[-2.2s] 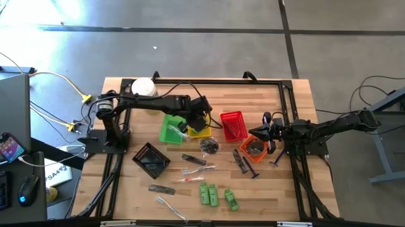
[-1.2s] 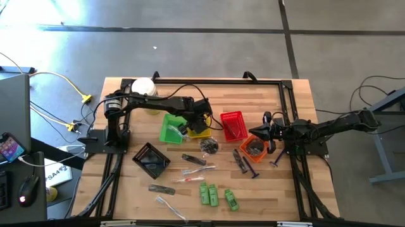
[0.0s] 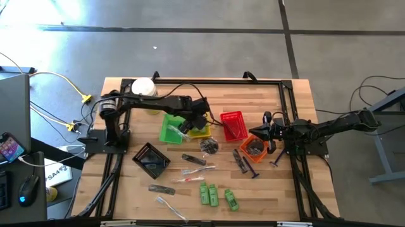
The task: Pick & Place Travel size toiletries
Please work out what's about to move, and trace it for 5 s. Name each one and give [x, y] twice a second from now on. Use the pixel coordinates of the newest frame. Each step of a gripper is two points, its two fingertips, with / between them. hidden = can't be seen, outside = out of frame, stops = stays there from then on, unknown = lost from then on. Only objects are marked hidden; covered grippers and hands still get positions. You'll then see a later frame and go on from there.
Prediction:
robot's left gripper: [202, 117]/[196, 124] [185, 115]/[180, 125] [155, 116]/[154, 121] [164, 128]/[164, 128] [167, 133]/[167, 133] [166, 134]/[166, 134] [166, 135]/[166, 135] [158, 132]/[158, 132] [158, 137]/[158, 137] stops

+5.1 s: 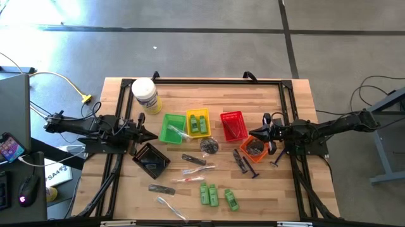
wrapped red and white toothbrush: [189, 180] [189, 180] [189, 180] [189, 180] [189, 180] [189, 180] [189, 180] [189, 180] [189, 180] [188, 181] [181, 174]
robot's left gripper: [158, 137]/[158, 137] [165, 138]/[165, 138] [173, 146]/[172, 147] [182, 159]/[180, 164] [187, 173]/[185, 178] [189, 179]/[187, 184] [187, 180]/[185, 186] [182, 178]/[179, 189] [179, 178]/[177, 188] [177, 179]/[176, 182] [181, 182]/[180, 183]

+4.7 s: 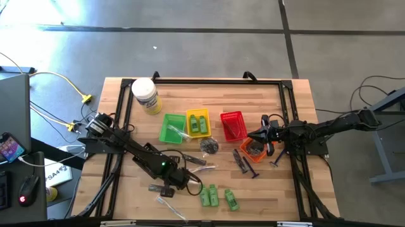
wrapped red and white toothbrush: [188, 181] [177, 170] [166, 158] [153, 145] [153, 147] [156, 149] [156, 136] [167, 123] [176, 115] [182, 122] [190, 125]
robot's left gripper: [175, 180]/[175, 181] [182, 176]/[182, 177] [164, 154]/[164, 155] [157, 144]/[157, 145] [160, 148]/[159, 149] [160, 149]/[160, 150] [160, 133]/[159, 134] [162, 109]/[163, 111] [166, 104]/[165, 105] [175, 114]/[175, 115] [184, 124]/[184, 125]

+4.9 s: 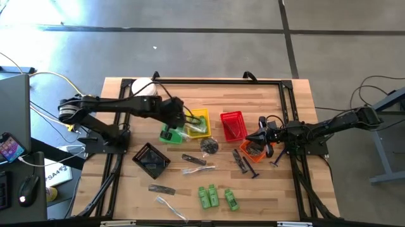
wrapped red and white toothbrush: [191, 126] [187, 122] [185, 123] stops
robot's left gripper: [182, 123]/[182, 124] [183, 122]/[182, 123] [182, 125]/[182, 125] [178, 123]/[178, 123] [178, 121]/[177, 126] [180, 113]/[180, 121] [166, 123]/[165, 126] [160, 131]/[160, 131] [162, 135]/[162, 135] [163, 137]/[163, 137] [164, 139]/[164, 139]

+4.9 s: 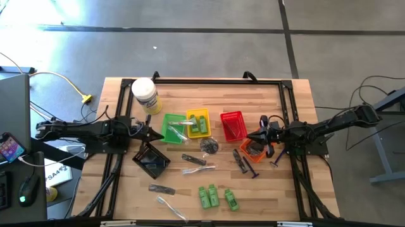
robot's right gripper: [247, 136]/[247, 136] [247, 136]/[247, 136] [247, 137]/[247, 137] [246, 137]/[246, 137] [245, 134]/[245, 134] [242, 137]/[242, 137] [233, 145]/[233, 145] [228, 150]/[228, 150] [228, 150]/[228, 150] [228, 150]/[228, 150] [229, 154]/[229, 154]

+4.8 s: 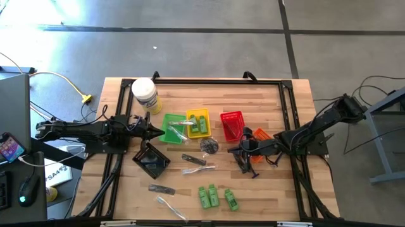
wrapped black comb: [240, 161] [240, 161] [240, 161] [240, 161] [240, 161] [239, 162] [235, 164] [232, 166] [232, 166] [231, 166] [229, 167]
robot's right gripper: [228, 152]/[228, 152] [242, 164]/[242, 164] [254, 178]/[254, 178] [253, 178]/[258, 171] [252, 175]/[257, 170] [253, 175]/[255, 172] [252, 177]/[253, 176] [250, 180]/[251, 180] [248, 182]/[250, 179] [244, 181]/[249, 175] [247, 177]/[248, 176]

